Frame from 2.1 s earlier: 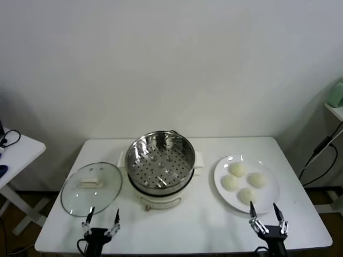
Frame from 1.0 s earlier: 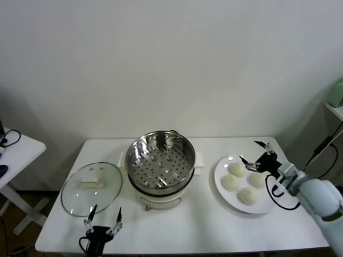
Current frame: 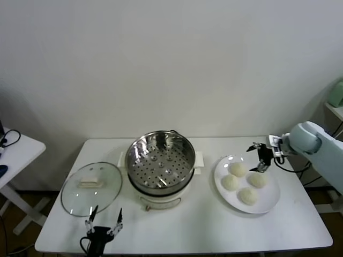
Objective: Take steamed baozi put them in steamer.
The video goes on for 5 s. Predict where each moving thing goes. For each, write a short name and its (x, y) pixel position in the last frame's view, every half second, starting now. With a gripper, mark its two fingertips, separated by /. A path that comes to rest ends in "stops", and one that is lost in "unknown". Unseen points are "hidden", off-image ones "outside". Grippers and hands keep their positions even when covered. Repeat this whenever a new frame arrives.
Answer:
white baozi: (237, 169) (237, 169) (237, 169) (237, 168) (236, 167) (236, 167) (239, 151) (218, 135) (192, 132) (169, 138) (163, 143)
robot's left gripper: (96, 207)/(119, 209) (94, 209)/(117, 210) (93, 209)/(116, 210) (93, 209)/(116, 211) (94, 209)/(116, 211) (93, 210)/(116, 211) (93, 209)/(116, 211) (93, 210)/(116, 211) (92, 210)/(115, 211) (89, 211)/(112, 212) (86, 211)/(110, 212)
robot's right gripper: (245, 156)/(249, 174) (241, 159)/(245, 176) (236, 159)/(240, 176) (236, 160)/(240, 177) (237, 161)/(240, 176) (237, 159)/(241, 172) (236, 141)/(242, 155) (206, 125)/(216, 139) (172, 128)/(186, 137) (160, 137)/(175, 143) (154, 143)/(168, 149)

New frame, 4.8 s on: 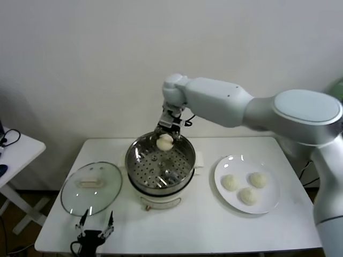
robot's right gripper: (156, 142)/(171, 148) (153, 143)/(167, 148) (151, 141)/(168, 149) (159, 135)/(177, 143) (185, 129)/(201, 142) (220, 143)/(230, 160) (232, 162)/(238, 180) (233, 171)/(238, 189) (231, 175)/(236, 192) (230, 176)/(234, 193) (229, 176)/(233, 190)

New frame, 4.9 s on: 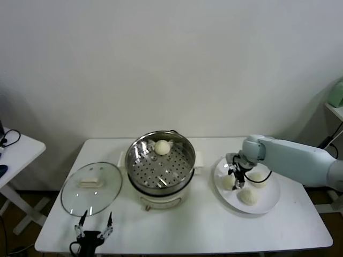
white baozi: (229, 182) (233, 173) (231, 161) (205, 146) (170, 148) (151, 154) (147, 160) (146, 163) stops
robot's right gripper: (229, 177)/(232, 191) (232, 170)/(236, 184) (229, 153)/(234, 168) (197, 138)/(201, 155) (161, 143)/(164, 159) (148, 150)/(150, 165) (145, 155)/(148, 170) (144, 154)/(147, 173) (164, 145)/(169, 164) (215, 150)/(223, 170) (242, 170)/(249, 190)

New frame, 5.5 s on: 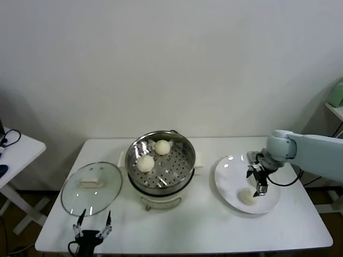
white baozi: (248, 196) (248, 196) (247, 195) (245, 191) (236, 170) (227, 150) (204, 149) (173, 162) (162, 174) (160, 177) (160, 177)
robot's right gripper: (248, 180)/(253, 200) (248, 185)/(254, 205) (246, 187)/(251, 205) (246, 188)/(250, 203) (244, 177)/(251, 191) (228, 143)/(239, 157) (188, 142)/(203, 150) (159, 164)/(175, 167) (154, 175)/(168, 178) (149, 176)/(169, 179) (169, 157)/(191, 164)

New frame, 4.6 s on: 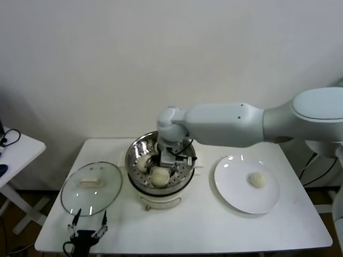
white baozi: (258, 180) (258, 180) (258, 180) (258, 180) (258, 180) (258, 179) (258, 179) (257, 170) (243, 154) (211, 144) (184, 148)
robot's right gripper: (149, 175)/(171, 178) (179, 151)/(200, 160) (233, 144)/(247, 161) (252, 155)/(261, 173) (256, 166)/(264, 183) (255, 172)/(263, 189) (255, 174)/(261, 187) (256, 166)/(262, 179) (241, 147)/(247, 161) (206, 139)/(212, 154) (182, 144)/(187, 157)

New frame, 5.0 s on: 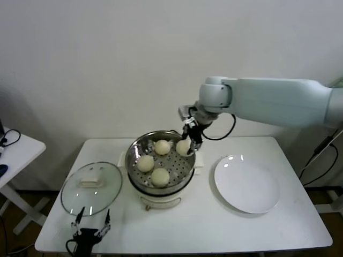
white baozi: (184, 148) (177, 157) (176, 160) (175, 162) stops
robot's left gripper: (83, 209)/(107, 210) (82, 209)/(106, 210) (82, 208)/(106, 209) (82, 208)/(106, 209) (83, 206)/(107, 207) (82, 202)/(106, 203) (82, 198)/(106, 200) (80, 197)/(104, 199) (77, 197)/(102, 198) (68, 193)/(92, 197) (67, 186)/(83, 195)
robot's right gripper: (182, 144)/(187, 157) (175, 153)/(180, 166) (174, 157)/(179, 170) (174, 153)/(180, 171) (183, 140)/(189, 159) (185, 123)/(185, 144) (207, 112)/(197, 132) (238, 129)/(218, 141) (262, 173)/(241, 175) (275, 191)/(253, 189) (273, 201)/(251, 197)

